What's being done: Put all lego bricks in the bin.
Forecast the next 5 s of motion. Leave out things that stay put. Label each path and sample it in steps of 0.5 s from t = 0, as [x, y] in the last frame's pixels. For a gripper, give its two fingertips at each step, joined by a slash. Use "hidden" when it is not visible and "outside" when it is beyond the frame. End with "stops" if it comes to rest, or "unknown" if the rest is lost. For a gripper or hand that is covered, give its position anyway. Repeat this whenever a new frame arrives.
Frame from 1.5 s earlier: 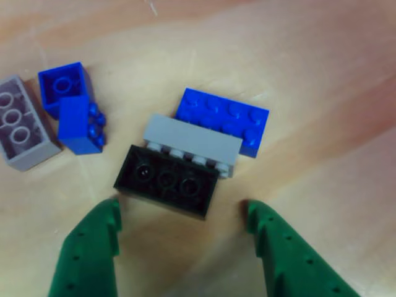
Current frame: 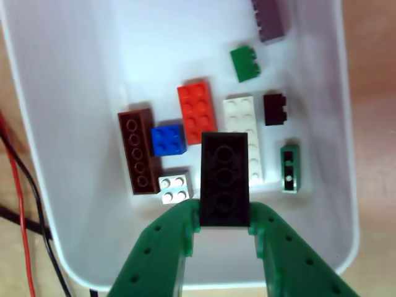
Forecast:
small dark brown brick: [275, 109] hidden hidden hidden hidden hidden hidden hidden [295, 77] hidden hidden
black 2x4 brick: [225, 179] [141, 295] hidden hidden hidden hidden hidden hidden [247, 123] hidden hidden
gray 2x4 brick: hidden hidden [262, 66] [182, 121] [145, 191] [181, 191] [233, 178] [234, 179] [233, 178] hidden hidden
blue 2x4 brick: hidden hidden [324, 75] [265, 129] [231, 169] [241, 165] hidden hidden hidden hidden hidden
blue 2x4 brick: hidden [309, 27] hidden hidden hidden hidden hidden hidden hidden [201, 14] hidden
blue 2x2 brick: hidden hidden [5, 251] hidden hidden hidden hidden [64, 198] hidden hidden hidden
gray 2x4 brick: hidden [372, 7] hidden hidden hidden hidden hidden [14, 207] hidden hidden hidden
red 2x4 brick: [197, 113] [119, 280] hidden hidden hidden hidden hidden hidden [225, 88] [114, 287] hidden
green two-finger gripper: [196, 200]/[253, 203] [43, 213]/[251, 202] [77, 205]/[251, 202] [77, 205]/[252, 202] [90, 203]/[252, 202] [158, 198]/[251, 202] [209, 200]/[254, 202] [210, 200]/[254, 202] [207, 202]/[252, 204] [97, 202]/[251, 203] [109, 201]/[251, 202]

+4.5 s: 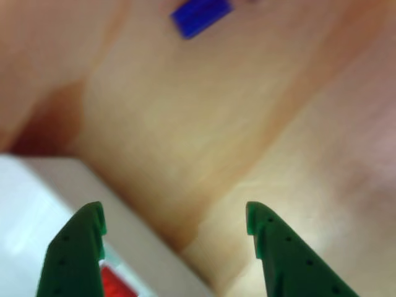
blue 2x4 brick: hidden hidden [206, 110] [216, 183] [226, 194] [232, 175] [238, 156] hidden hidden hidden hidden
blue 2x4 brick: [201, 14] hidden hidden hidden hidden hidden hidden [168, 124] [149, 129] [149, 145] [171, 166]
blue 2x2 brick: hidden hidden hidden hidden hidden hidden hidden [260, 101] [284, 114] [307, 139] [321, 166]
blue 2x2 brick: hidden hidden hidden hidden hidden hidden hidden [243, 77] [262, 78] [284, 95] [300, 121]
gray 2x4 brick: hidden hidden hidden hidden hidden hidden hidden [217, 103] [221, 108] [232, 104] [246, 92]
red 2x4 brick: [114, 287] hidden hidden hidden hidden hidden [209, 90] hidden hidden hidden hidden
green two-finger gripper: [97, 202]/[251, 203] [109, 201]/[251, 202] [118, 200]/[250, 202] [136, 199]/[250, 202] [194, 199]/[252, 202] [181, 199]/[251, 202] [168, 199]/[251, 203] [124, 200]/[251, 203] [105, 201]/[251, 202] [118, 200]/[251, 202] [130, 199]/[252, 202]

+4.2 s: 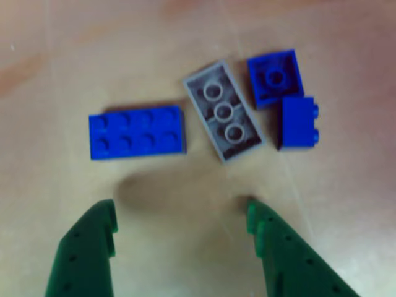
blue 2x4 brick: [137, 132] [158, 153] [179, 174] [200, 195] [200, 196] [178, 249] hidden hidden hidden hidden hidden
blue 2x2 brick: [299, 123] [313, 150] [327, 177] [340, 205] hidden hidden [136, 144] [175, 185] [209, 206] [312, 190] [331, 88]
blue 2x2 brick: [275, 79] [291, 105] [306, 132] [321, 158] hidden hidden [118, 113] [159, 147] [194, 161] [294, 129] [313, 26]
gray 2x4 brick: [224, 111] [238, 99] [252, 87] [266, 74] hidden hidden [69, 60] [111, 87] [147, 98] [250, 84] hidden
red 2x4 brick: hidden hidden hidden hidden [150, 280] [191, 207] hidden hidden hidden hidden hidden
green two-finger gripper: [110, 200]/[251, 202] [123, 199]/[252, 202] [135, 198]/[252, 202] [147, 197]/[252, 202] [147, 199]/[252, 203] [54, 211]/[251, 203] [89, 203]/[251, 202] [112, 201]/[250, 202] [152, 199]/[251, 202] [218, 203]/[251, 203] [131, 202]/[251, 202]

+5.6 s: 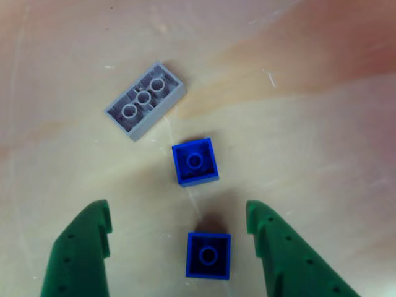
blue 2x2 brick: [209, 256] [196, 215] [225, 215] [192, 194] hidden hidden hidden hidden hidden hidden hidden
blue 2x2 brick: [195, 162] [187, 114] [273, 117] hidden hidden [174, 108] [166, 191] [208, 209] hidden hidden hidden
gray 2x4 brick: [145, 101] [135, 43] [221, 59] hidden hidden [127, 46] [142, 111] [291, 88] [308, 67] [238, 47] [192, 98]
green two-finger gripper: [104, 201]/[251, 202] [142, 198]/[251, 202] [197, 199]/[252, 202] [159, 199]/[250, 202] [119, 201]/[250, 202] [105, 201]/[251, 202] [134, 199]/[252, 202] [179, 199]/[252, 202] [168, 200]/[252, 202] [121, 201]/[251, 202] [103, 201]/[251, 202]

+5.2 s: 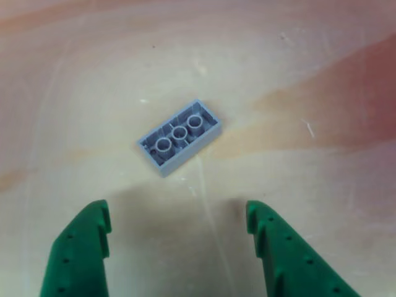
black 2x4 brick: hidden hidden hidden hidden hidden hidden hidden hidden hidden [261, 200] [145, 273]
blue 2x4 brick: hidden hidden hidden hidden hidden hidden hidden hidden hidden [252, 141] [113, 222]
blue 2x4 brick: hidden hidden hidden hidden hidden hidden hidden hidden hidden [218, 146] [91, 238]
blue 2x2 brick: hidden hidden hidden hidden hidden hidden hidden hidden hidden [164, 162] [55, 266]
gray 2x4 brick: [179, 137] [203, 168] [200, 173] [194, 176] [197, 176] [236, 179] [202, 203] [221, 207] [224, 207] [224, 207] hidden
red 2x4 brick: hidden hidden hidden hidden hidden hidden hidden hidden hidden [227, 105] [93, 198]
green two-finger gripper: [104, 200]/[251, 202] [116, 200]/[251, 202] [128, 198]/[251, 201] [137, 198]/[251, 201] [154, 198]/[251, 202] [188, 200]/[251, 202] [129, 200]/[251, 202] [185, 200]/[253, 202] [196, 200]/[253, 202] [186, 200]/[252, 202] [165, 200]/[250, 203]

